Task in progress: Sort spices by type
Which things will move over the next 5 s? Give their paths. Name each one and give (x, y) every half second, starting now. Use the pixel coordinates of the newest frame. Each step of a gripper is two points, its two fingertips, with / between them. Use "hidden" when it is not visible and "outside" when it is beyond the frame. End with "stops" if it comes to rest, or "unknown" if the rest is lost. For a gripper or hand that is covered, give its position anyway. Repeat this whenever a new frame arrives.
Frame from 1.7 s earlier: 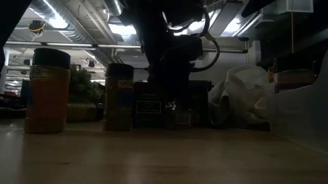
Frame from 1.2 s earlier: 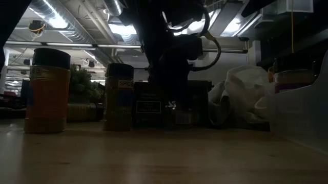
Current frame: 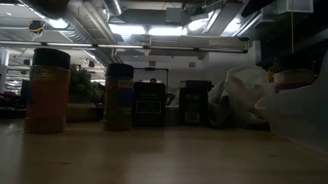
robot's left gripper: outside outside outside outside outside outside outside outside outside (12, 33)/(6, 25) outside
robot's right gripper: (252, 6)/(246, 14) (252, 5)/(245, 14) outside/(242, 9) outside/(241, 8) outside/(243, 9) outside/(243, 9) outside/(243, 9) outside/(243, 9) outside/(243, 9) (248, 4)/(241, 15) (245, 3)/(238, 14)

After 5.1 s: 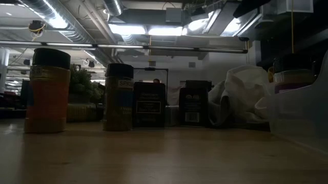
orange-label spice jar with black lid: (48, 91) (48, 91) (48, 91) (48, 91) (48, 91) (51, 91) (55, 91) (57, 92) (71, 93) (87, 93) (91, 92)
robot's left gripper: outside outside outside outside (19, 97)/(6, 95) (26, 98)/(14, 98) (31, 106)/(22, 107) (51, 107)/(45, 107) (72, 101)/(68, 99) (91, 101)/(89, 100) (98, 107)/(98, 109)

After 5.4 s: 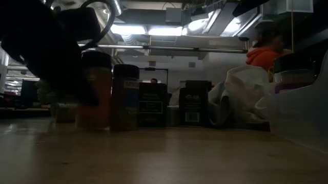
orange-label spice jar with black lid: (95, 90) (109, 57) (118, 43) (126, 35) (133, 27) (151, 20) (170, 13) hidden hidden hidden hidden
robot's left gripper: (99, 105)/(99, 105) (109, 76)/(109, 70) (137, 45)/(138, 33) (139, 43)/(139, 32) (140, 43)/(139, 33) (140, 43)/(139, 33) (140, 46)/(139, 30) (141, 46)/(141, 29) (146, 44)/(149, 24) stops
robot's right gripper: (245, 2)/(237, 13) outside outside outside/(133, 5) outside/(120, 7) outside/(118, 0) outside outside outside outside outside

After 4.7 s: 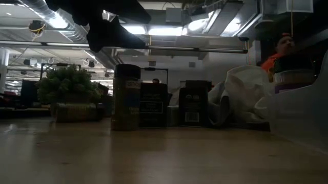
robot's left gripper: (145, 46)/(151, 23) (146, 46)/(151, 23) (146, 46)/(151, 23) (145, 46)/(151, 23) (145, 46)/(151, 23) (145, 46)/(151, 23) (146, 46)/(151, 23) (148, 44)/(155, 25) (128, 42)/(129, 27) (97, 77)/(95, 67) (105, 103)/(105, 101)
robot's right gripper: outside outside outside outside outside outside outside outside outside (275, 9)/(264, 30) (232, 12)/(228, 29)

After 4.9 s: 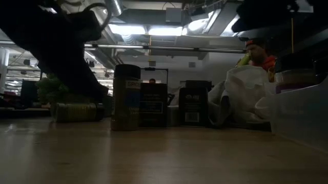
green spice jar with blue tape: (126, 97) (126, 97) (123, 98) (131, 73) (135, 56) (136, 42) (138, 28) (138, 28) (162, 11) hidden hidden
robot's left gripper: (103, 99)/(103, 95) (119, 114)/(123, 116) (130, 114)/(135, 115) (141, 99)/(143, 97) (153, 45)/(153, 35) (153, 40)/(152, 29) (154, 38)/(153, 25) (153, 40)/(152, 29) (153, 46)/(151, 23) stops
robot's right gripper: (239, 11)/(235, 29) (207, 6)/(204, 26) (194, 9)/(192, 27) (183, 2)/(186, 25) outside/(164, 2) outside/(146, 7) outside/(136, 12) outside/(129, 10) outside outside outside

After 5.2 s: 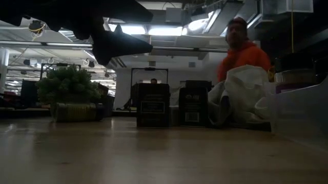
robot's left gripper: (152, 48)/(153, 21) (152, 49)/(153, 19) (151, 51)/(154, 21) (152, 51)/(154, 21) (152, 51)/(154, 21) (152, 51)/(154, 21) (152, 50)/(154, 19) (131, 51)/(135, 31) (79, 87)/(85, 82) (69, 99)/(77, 101) (69, 113)/(76, 116)

